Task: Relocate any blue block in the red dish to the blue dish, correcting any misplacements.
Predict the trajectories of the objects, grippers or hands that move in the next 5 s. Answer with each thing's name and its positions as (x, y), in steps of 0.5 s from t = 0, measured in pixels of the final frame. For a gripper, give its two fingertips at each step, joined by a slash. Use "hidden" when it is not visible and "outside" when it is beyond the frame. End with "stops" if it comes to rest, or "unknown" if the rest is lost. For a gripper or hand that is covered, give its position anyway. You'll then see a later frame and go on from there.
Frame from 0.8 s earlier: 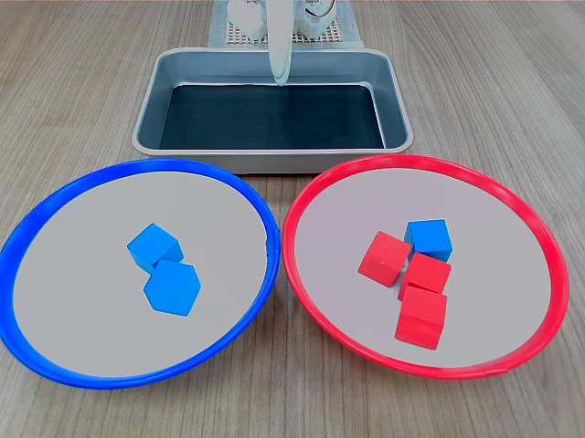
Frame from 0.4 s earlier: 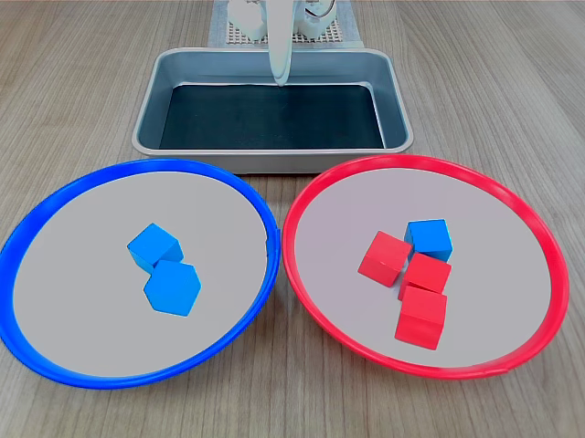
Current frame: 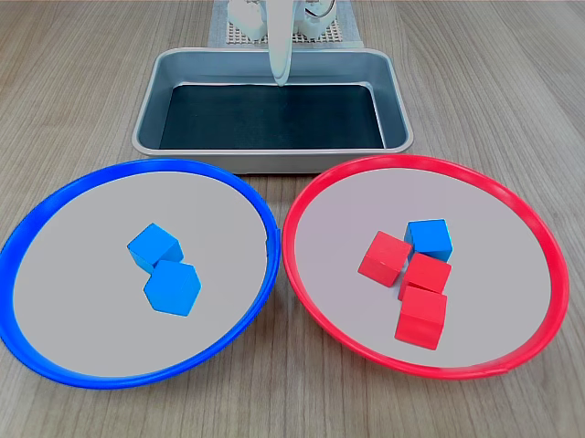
blue cube: (429, 242) (429, 242) (429, 242) (429, 242) (429, 242) (429, 242) (429, 242) (429, 242) (429, 242) (446, 233) (416, 18)
white robot gripper: (282, 85)/(279, 78) (282, 85)/(279, 78) (284, 85)/(282, 78) (303, 107)/(326, 103) (321, 129)/(369, 127) (340, 151)/(412, 151) (378, 206)/(453, 211) (392, 234)/(466, 242) (392, 253)/(460, 259) (419, 250)/(475, 255) (400, 44)/(453, 21)

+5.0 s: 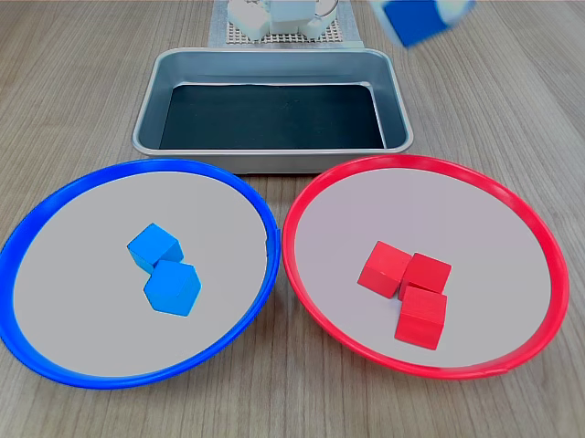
blue cube: (416, 18) (139, 2) (101, 129) (72, 192) (103, 264) (125, 309) (130, 310) stops
white robot gripper: (400, 44)/(453, 21) outside (107, 143)/(68, 153) (80, 198)/(35, 219) (105, 220)/(68, 246) (117, 196)/(91, 210) (179, 104)/(167, 96) (278, 54)/(274, 44) (279, 66)/(275, 58) (280, 78)/(277, 71) (281, 85)/(278, 78)

